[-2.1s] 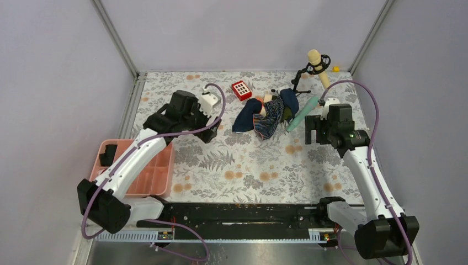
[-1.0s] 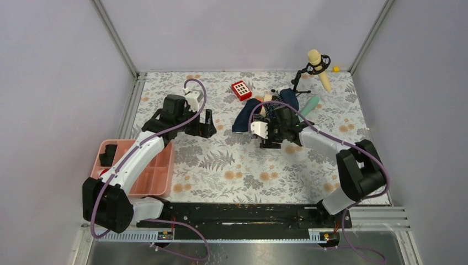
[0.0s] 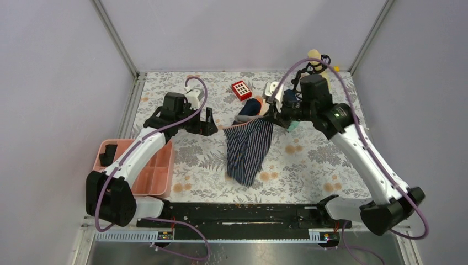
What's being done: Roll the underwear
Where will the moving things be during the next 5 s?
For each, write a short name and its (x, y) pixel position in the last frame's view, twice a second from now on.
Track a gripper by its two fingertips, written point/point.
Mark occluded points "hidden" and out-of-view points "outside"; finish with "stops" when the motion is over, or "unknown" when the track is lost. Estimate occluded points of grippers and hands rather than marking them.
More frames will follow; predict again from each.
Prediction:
navy striped underwear: (248, 148) (260, 181) (260, 182) (260, 182) (260, 182) (258, 181) (254, 177) (256, 177) (257, 178) (256, 168) (254, 145)
robot's left gripper: (200, 125)/(217, 129) (209, 129)/(223, 133) (195, 133)/(211, 130) (178, 135)/(195, 129) (179, 141)/(195, 134) (183, 140)/(197, 133) (208, 136)/(216, 132) (221, 161)/(227, 161) (223, 170)/(228, 170) (228, 159)/(229, 159) (215, 129)/(215, 130)
robot's right gripper: (262, 118)/(262, 117) (277, 127)/(285, 124) (243, 159)/(246, 157) (232, 165)/(238, 161) (234, 168)/(239, 165) (238, 161)/(238, 161) (272, 146)/(272, 146) (278, 147)/(278, 147) (276, 147)/(276, 147) (281, 143)/(281, 143) (292, 137)/(292, 137)

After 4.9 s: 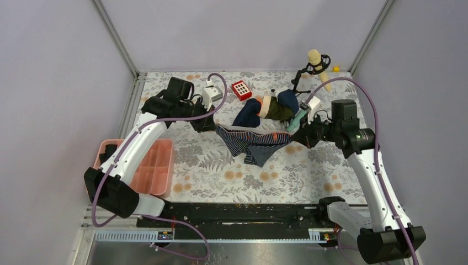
navy striped underwear: (254, 143) (253, 156) (252, 171) (253, 163) (254, 160) (254, 160) (254, 160) (254, 160) (255, 163) (257, 167) (258, 169)
robot's left gripper: (216, 128)/(216, 128) (211, 142)/(212, 142) (214, 145)/(214, 145) (224, 138)/(225, 138) (222, 134)/(227, 137) (204, 134)/(215, 135) (189, 133)/(199, 132) (182, 125)/(192, 122) (194, 128)/(202, 126) (205, 141)/(212, 140) (212, 150)/(216, 149)
robot's right gripper: (291, 137)/(291, 137) (295, 149)/(295, 149) (292, 151)/(292, 151) (290, 139)/(290, 139) (290, 127)/(297, 125) (268, 142)/(272, 138) (229, 161)/(230, 154) (230, 172)/(230, 169) (244, 190)/(244, 189) (242, 174)/(243, 167) (242, 174)/(243, 167)

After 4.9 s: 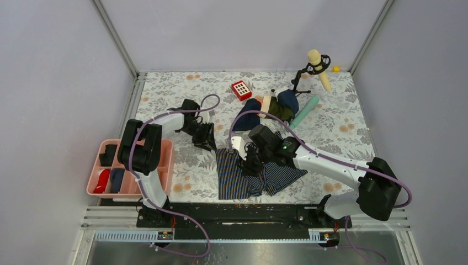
navy striped underwear: (258, 169) (258, 169) (258, 169) (258, 169) (257, 168) (257, 167) (243, 166) (236, 162) (241, 159) stops
robot's left gripper: (211, 150)/(216, 149) (214, 150)/(217, 150) (217, 151)/(218, 151) (217, 151)/(218, 151) (217, 149)/(218, 149) (217, 150)/(218, 149) (210, 145)/(210, 145) (207, 123)/(208, 123) (225, 118)/(225, 118) (240, 121)/(240, 120) (243, 125)/(243, 125)
robot's right gripper: (242, 174)/(243, 167) (241, 176)/(242, 168) (235, 177)/(236, 171) (223, 197)/(221, 190) (220, 200)/(217, 194) (217, 198)/(214, 194) (201, 191)/(201, 191) (196, 171)/(196, 171) (226, 164)/(226, 164) (244, 169)/(244, 169) (245, 171)/(245, 171)

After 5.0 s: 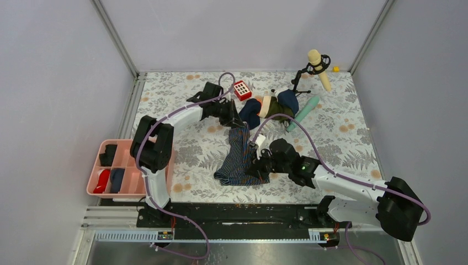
robot's left gripper: (243, 126)/(244, 126) (252, 132)/(253, 132) (255, 135)/(256, 135) (256, 137)/(257, 137) (256, 135)/(257, 135) (261, 144)/(262, 144) (263, 142)/(264, 141) (261, 140)/(269, 139) (240, 133)/(243, 133) (230, 172)/(231, 172) (227, 175)/(232, 175)
robot's right gripper: (245, 172)/(245, 172) (255, 173)/(255, 173) (259, 173)/(259, 173) (261, 179)/(261, 179) (259, 181)/(259, 181) (261, 180)/(261, 180) (264, 180)/(264, 180) (265, 176)/(273, 172) (268, 154)/(268, 154) (260, 145)/(260, 145) (265, 145)/(265, 145)

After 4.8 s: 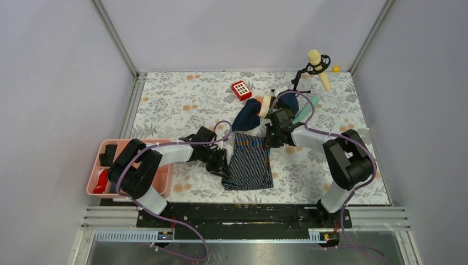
navy striped underwear: (249, 163) (246, 162) (246, 162) (245, 161) (243, 160) (242, 160) (241, 160) (238, 154) stops
robot's left gripper: (228, 176)/(230, 176) (221, 167)/(228, 168) (218, 178)/(222, 178) (225, 184)/(225, 184) (212, 164)/(213, 165) (213, 136)/(217, 138) (215, 163)/(215, 163) (212, 149)/(214, 150) (207, 136)/(213, 141) (217, 151)/(224, 155) (207, 149)/(220, 154)
robot's right gripper: (265, 145)/(265, 145) (259, 138)/(262, 138) (246, 128)/(246, 128) (256, 137)/(256, 137) (267, 138)/(267, 138) (256, 132)/(256, 132) (259, 134)/(259, 134) (277, 143)/(277, 143) (268, 143)/(273, 140) (269, 156)/(267, 147) (267, 156)/(265, 150)

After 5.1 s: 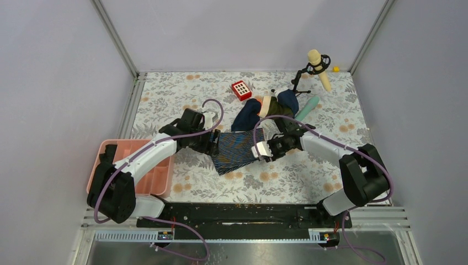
navy striped underwear: (237, 151) (237, 151) (237, 151) (245, 152) (254, 154) (257, 154) (259, 155) (260, 155) (260, 156) (260, 157) (257, 161)
robot's left gripper: (206, 148)/(218, 153) (204, 147)/(217, 151) (203, 147)/(216, 150) (226, 155)/(230, 164) (232, 170)/(233, 180) (238, 171)/(238, 182) (240, 170)/(240, 181) (241, 178)/(240, 183) (241, 180)/(241, 180) (237, 165)/(237, 165) (236, 171)/(236, 172)
robot's right gripper: (266, 157)/(264, 152) (267, 158)/(265, 154) (266, 158)/(265, 156) (273, 162)/(273, 162) (280, 171)/(280, 171) (282, 172)/(282, 172) (286, 174)/(286, 174) (286, 174)/(286, 174) (286, 174)/(286, 174) (286, 176)/(286, 176) (287, 185)/(287, 185)

